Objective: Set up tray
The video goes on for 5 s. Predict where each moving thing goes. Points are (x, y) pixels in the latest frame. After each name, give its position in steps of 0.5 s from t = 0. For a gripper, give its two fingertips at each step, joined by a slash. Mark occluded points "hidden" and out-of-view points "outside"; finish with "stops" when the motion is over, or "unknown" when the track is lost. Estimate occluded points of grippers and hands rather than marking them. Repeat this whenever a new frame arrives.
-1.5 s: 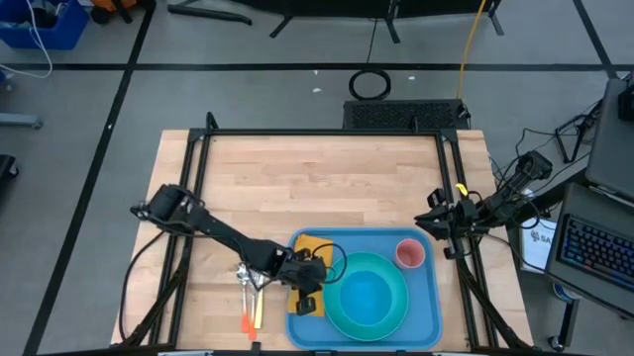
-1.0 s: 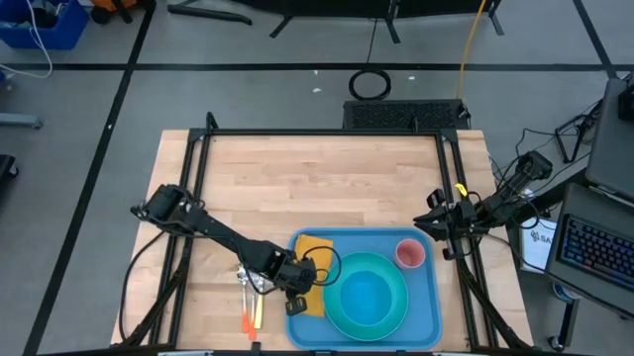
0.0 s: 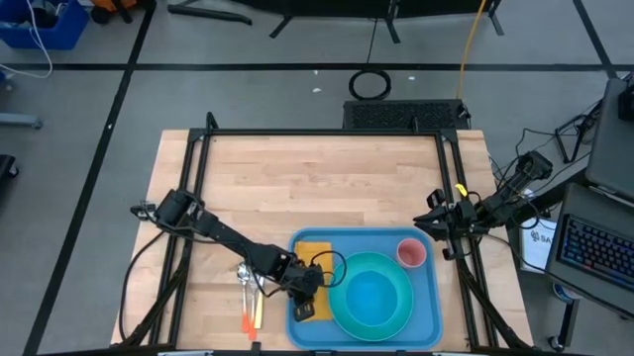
robot's left gripper: (313, 302)/(313, 303) (313, 303)/(313, 303) (314, 296)/(314, 297) (278, 283)/(278, 283) (258, 281)/(258, 281) (249, 284)/(254, 287) (245, 286)/(255, 292) (247, 290)/(257, 296) stops

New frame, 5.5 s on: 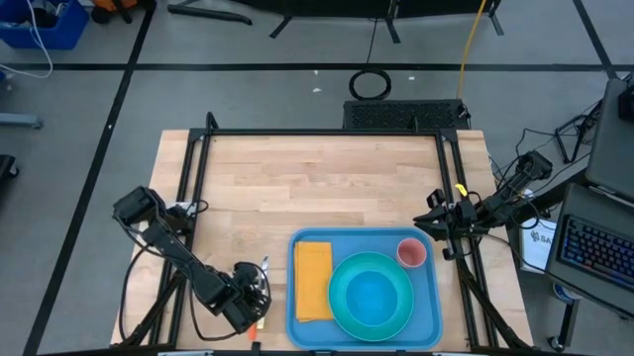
orange-handled fork: (254, 305) (249, 303) (243, 298) (248, 295) (256, 289) (279, 277) (301, 275) (306, 281) stops
robot's left gripper: (249, 291)/(258, 296) (251, 291)/(254, 294) (253, 290)/(253, 291) (257, 285)/(257, 285) (260, 281)/(260, 282) (288, 268)/(288, 269) (310, 265)/(310, 266) (310, 271)/(311, 271) (305, 270)/(306, 270) stops

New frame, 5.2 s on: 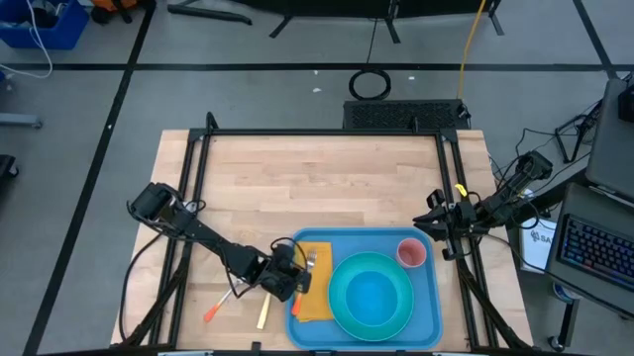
robot's left gripper: (302, 276)/(305, 277) (305, 274)/(308, 276) (320, 265)/(322, 267) (330, 258)/(333, 259) (331, 251)/(334, 251) (324, 240)/(328, 239) (320, 241)/(324, 241) (311, 266)/(315, 266) (309, 272)/(313, 272) stops

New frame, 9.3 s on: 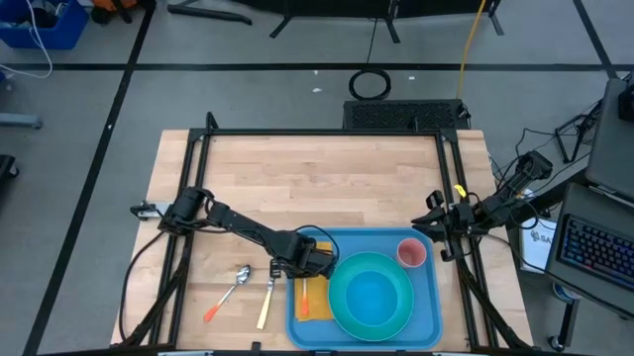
orange-handled spoon: (228, 293) (228, 293) (228, 293) (228, 293) (228, 293) (228, 293) (228, 293) (228, 293) (229, 291) (236, 289) (242, 286)
robot's left gripper: (302, 272)/(309, 272) (302, 269)/(310, 269) (277, 270)/(285, 272) (245, 277)/(253, 279) (230, 291)/(238, 293) (223, 292)/(231, 294) (223, 290)/(229, 293) (226, 289)/(232, 292) (228, 289)/(229, 290) (233, 288)/(233, 288) (241, 285)/(241, 285)

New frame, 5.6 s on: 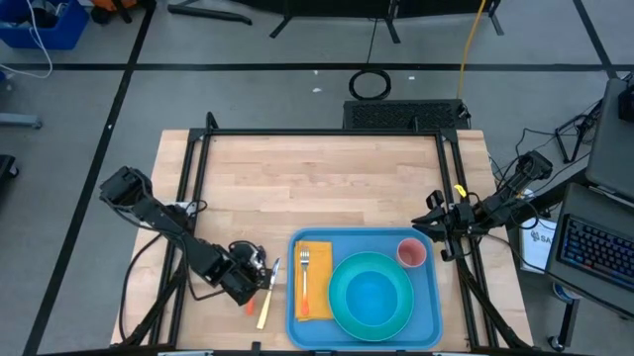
orange-handled spoon: (255, 280) (269, 271) (280, 266) (290, 263) (301, 265) (312, 268) (316, 271) stops
robot's left gripper: (256, 280)/(256, 280) (271, 268)/(271, 268) (281, 262)/(281, 262) (291, 259)/(292, 259) (303, 264)/(303, 264) (314, 267)/(315, 267) (316, 272)/(316, 272) (316, 271)/(318, 270) (316, 270)/(319, 270) (317, 269)/(317, 269) (311, 269)/(311, 269)

